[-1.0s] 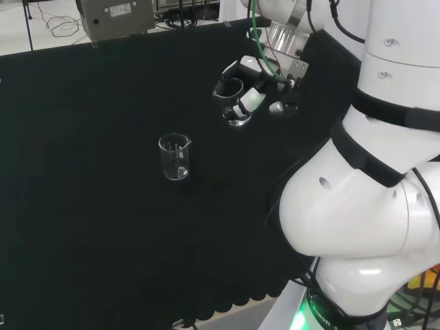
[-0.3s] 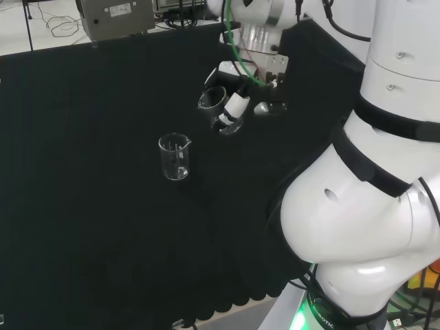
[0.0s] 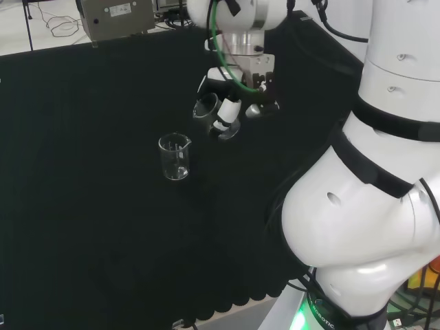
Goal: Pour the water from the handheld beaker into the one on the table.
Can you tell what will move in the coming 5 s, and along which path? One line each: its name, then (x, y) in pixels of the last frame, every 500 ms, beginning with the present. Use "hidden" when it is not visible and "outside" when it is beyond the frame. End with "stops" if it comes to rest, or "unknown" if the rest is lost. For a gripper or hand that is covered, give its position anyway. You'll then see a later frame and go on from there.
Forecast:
clear glass beaker: (216, 117) (208, 124) (206, 126) (205, 125) (204, 124) (204, 123) (202, 123) (200, 123) (198, 123) (195, 123) (194, 122)
robot's hand: (205, 124) (198, 132) (197, 134) (197, 135) (196, 134) (199, 134) (195, 133) (194, 135) (192, 133) (189, 133) (189, 132)

